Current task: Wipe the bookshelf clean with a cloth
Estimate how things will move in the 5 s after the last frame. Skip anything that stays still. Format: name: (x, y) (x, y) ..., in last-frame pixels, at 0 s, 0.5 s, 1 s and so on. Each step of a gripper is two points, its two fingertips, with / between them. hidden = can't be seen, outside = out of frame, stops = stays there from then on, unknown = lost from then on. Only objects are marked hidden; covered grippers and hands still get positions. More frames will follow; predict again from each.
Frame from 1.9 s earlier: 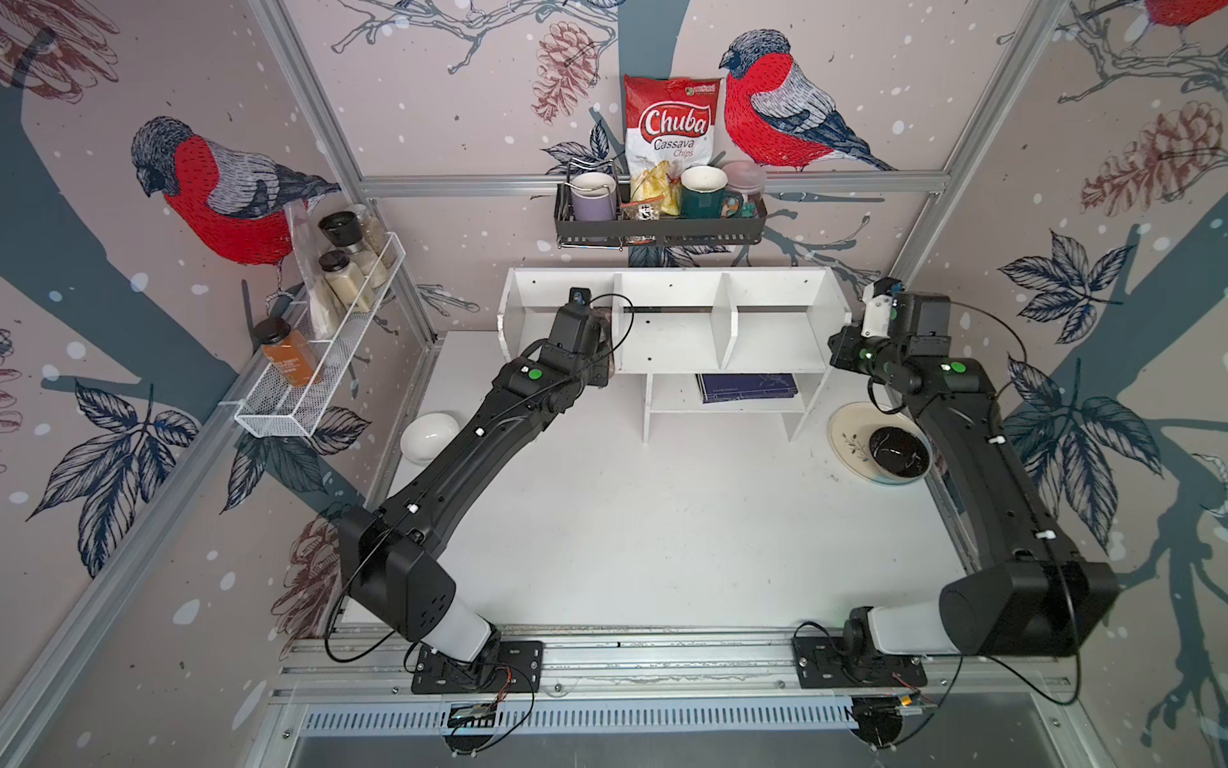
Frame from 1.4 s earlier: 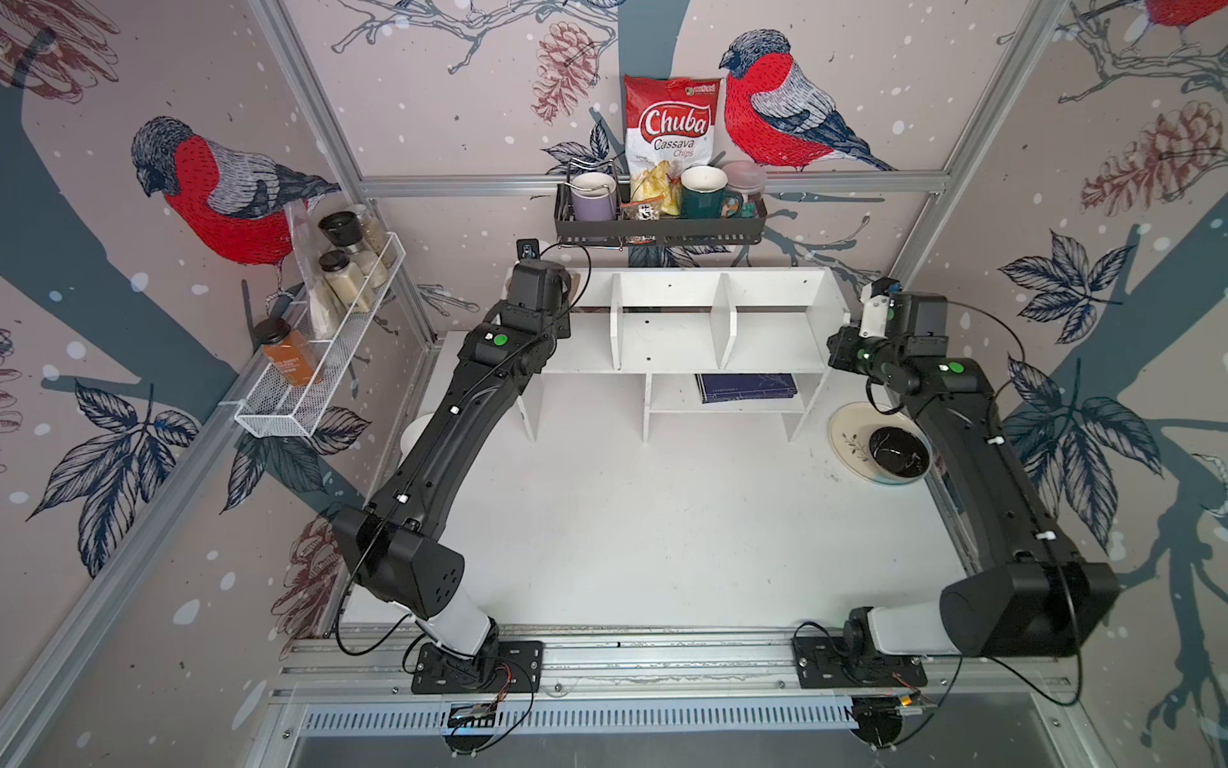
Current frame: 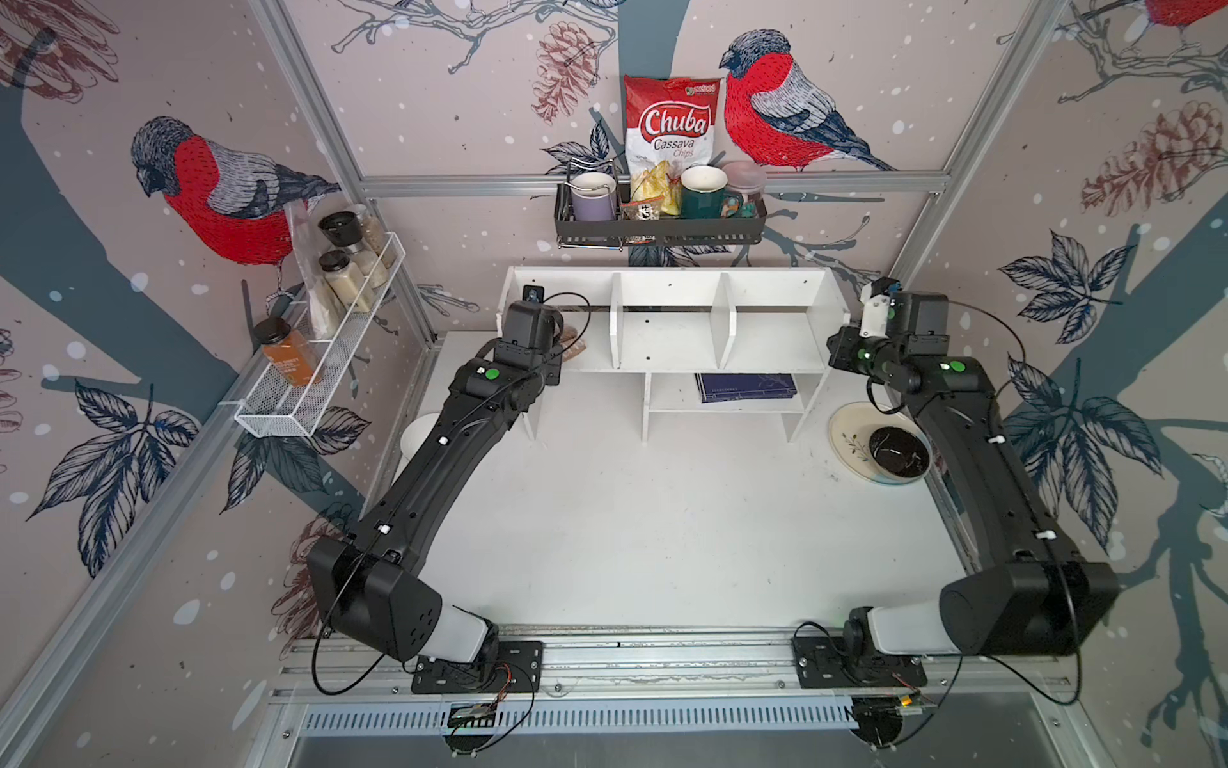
pink striped cloth: (558, 342) (593, 334) (575, 304) (661, 297) (686, 322) (675, 294) (654, 319) (685, 313) hidden (675, 296) (670, 289)
robot's left gripper: (528, 348)/(531, 348) (570, 327)/(573, 327) (531, 306)/(534, 306) (639, 298)/(641, 298) (669, 337)/(672, 338) (675, 293)/(677, 293) (647, 330)/(649, 331) (683, 319)/(685, 320) (633, 313)/(635, 314) (666, 322)/(668, 323) (634, 307)/(636, 307)

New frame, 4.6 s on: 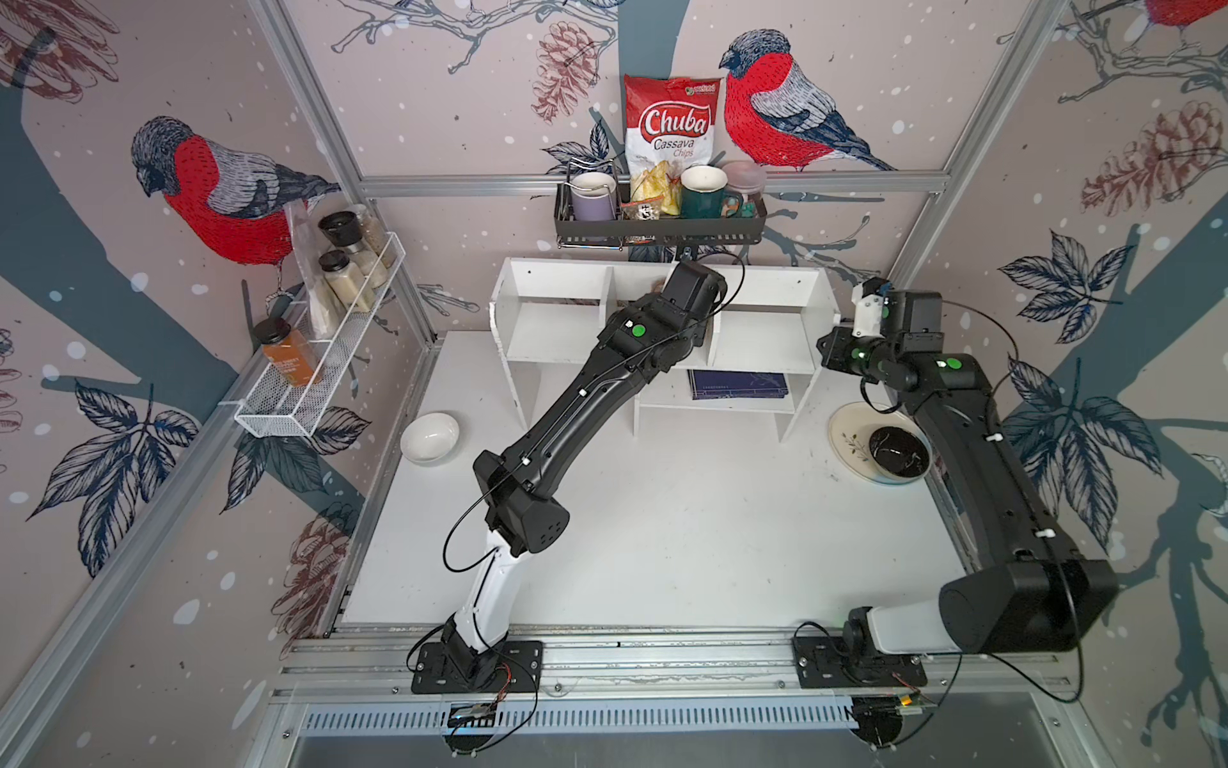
pink striped cloth: (675, 296) (669, 288) (662, 279) (642, 288) (688, 307) (755, 302) (740, 318) (738, 321) (744, 329) (750, 339) (754, 332)
robot's left gripper: (672, 305)/(675, 305) (635, 318)/(638, 319) (677, 322)/(680, 323) (627, 298)/(629, 298) (666, 323)/(669, 323) (744, 317)/(747, 319) (708, 322)/(711, 323) (709, 316)/(711, 317) (517, 287)/(570, 282) (455, 341)/(500, 327) (499, 320)/(507, 319)
robot's right gripper: (820, 343)/(827, 345) (840, 340)/(847, 342) (815, 339)/(822, 341) (814, 342)/(821, 344) (814, 342)/(820, 343) (810, 341)/(829, 347) (776, 321)/(812, 329) (724, 312)/(730, 313) (776, 297)/(778, 298) (756, 338)/(757, 339) (754, 340)/(779, 346)

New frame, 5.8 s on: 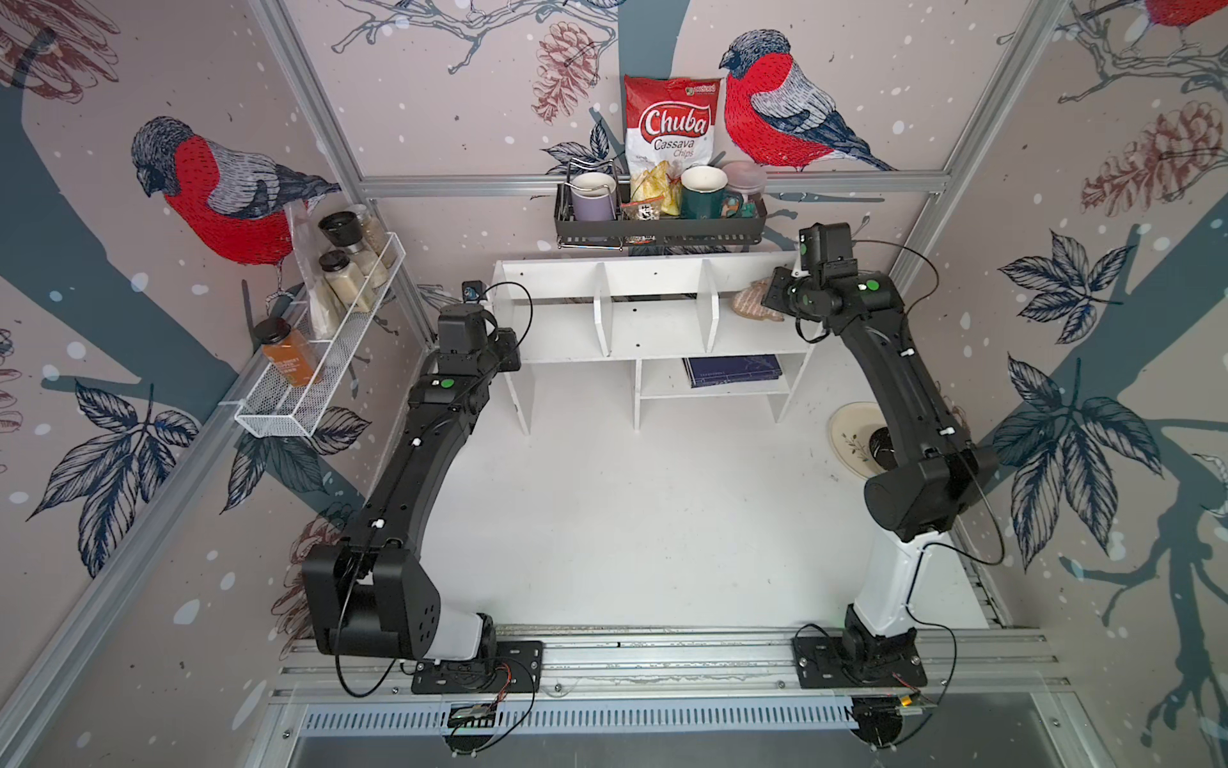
pink striped cloth: (760, 301) (762, 301) (765, 301) (763, 304) (760, 307) (763, 317) (767, 317) (760, 313) (767, 333) (769, 341) (760, 322)
robot's right gripper: (774, 293)/(775, 293) (751, 329)/(752, 329) (788, 291)/(790, 292) (760, 330)/(761, 330) (798, 299)/(799, 299) (762, 319)/(763, 319) (801, 294)/(802, 294) (756, 299)/(757, 299) (776, 319)/(809, 324) (777, 328)/(809, 332) (773, 275)/(775, 276)

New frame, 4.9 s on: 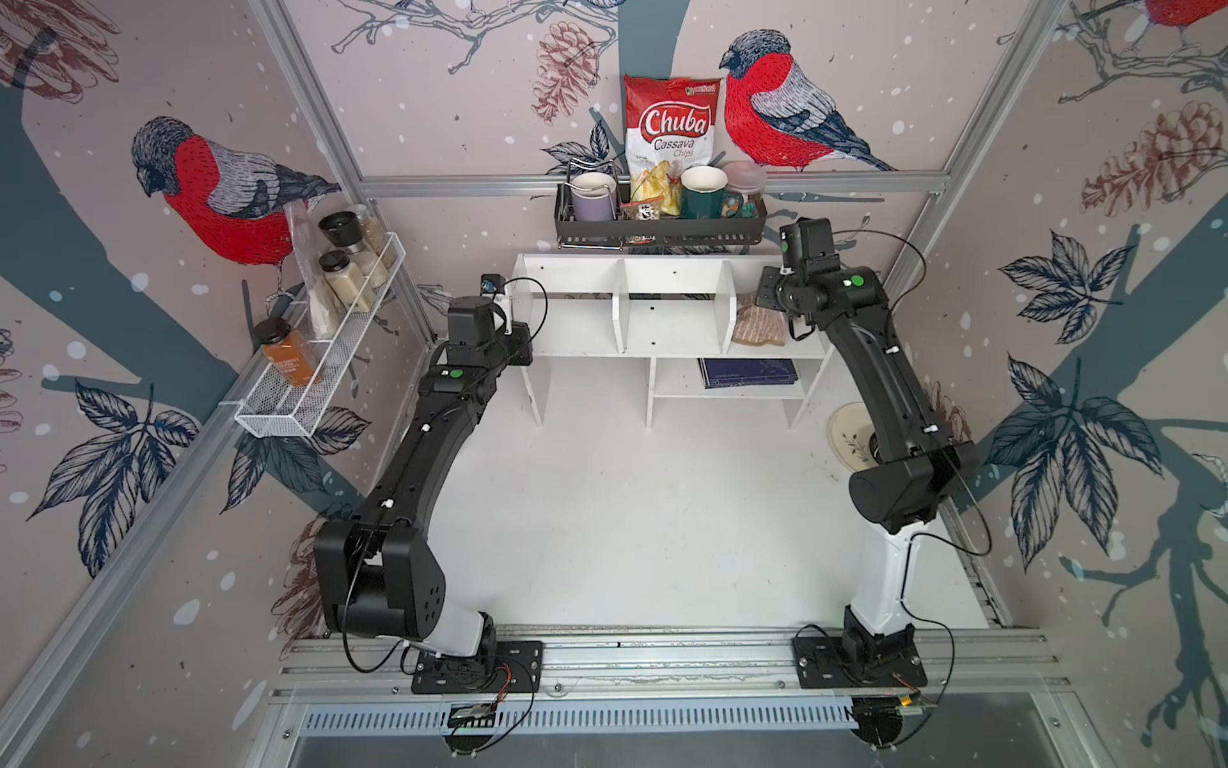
pink striped cloth: (760, 323) (760, 322) (760, 321) (762, 326) (762, 324) (762, 326) (769, 326) (767, 323) (771, 348) (718, 426) (674, 480)
robot's left gripper: (519, 329)/(524, 330) (520, 329)/(526, 329) (522, 329)/(527, 329) (521, 329)/(527, 329) (521, 328)/(527, 329) (521, 328)/(527, 329) (521, 328)/(527, 329) (521, 329)/(526, 329) (518, 339)/(531, 339) (479, 337)/(515, 331) (499, 426)/(548, 421)
robot's right gripper: (774, 289)/(776, 290) (812, 305)/(814, 306) (776, 308)/(777, 308) (766, 298)/(767, 299) (790, 299)/(791, 299) (761, 288)/(762, 288) (809, 300)/(809, 301) (770, 266)/(771, 267) (787, 318)/(788, 318) (758, 373)/(760, 373) (656, 475)/(673, 472)

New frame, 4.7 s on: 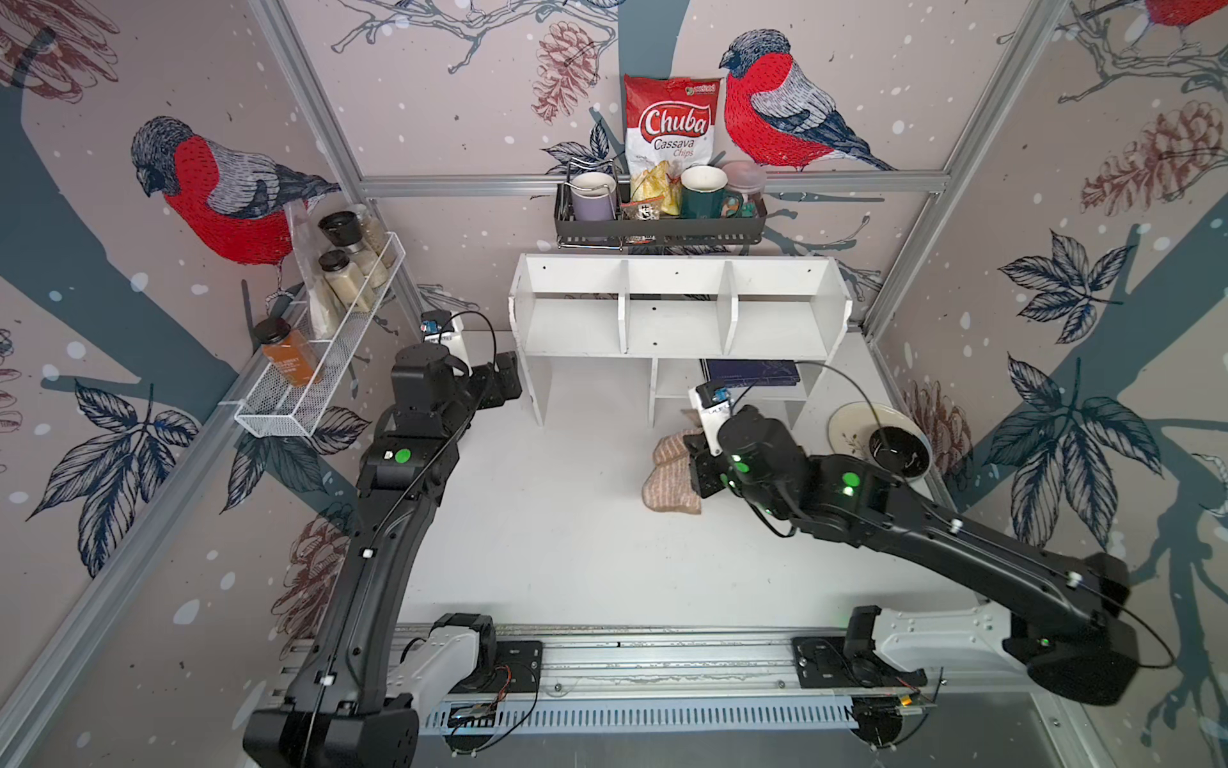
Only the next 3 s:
robot's left gripper: (459, 363)/(512, 353) (499, 433)/(549, 427) (435, 434)/(487, 418) (442, 459)/(489, 444) (456, 444)/(503, 432) (457, 440)/(503, 430) unknown
robot's right gripper: (687, 439)/(689, 438) (637, 484)/(679, 477) (807, 404)/(859, 428) (869, 459)/(915, 491) (821, 428)/(868, 445) (816, 426)/(863, 440) unknown

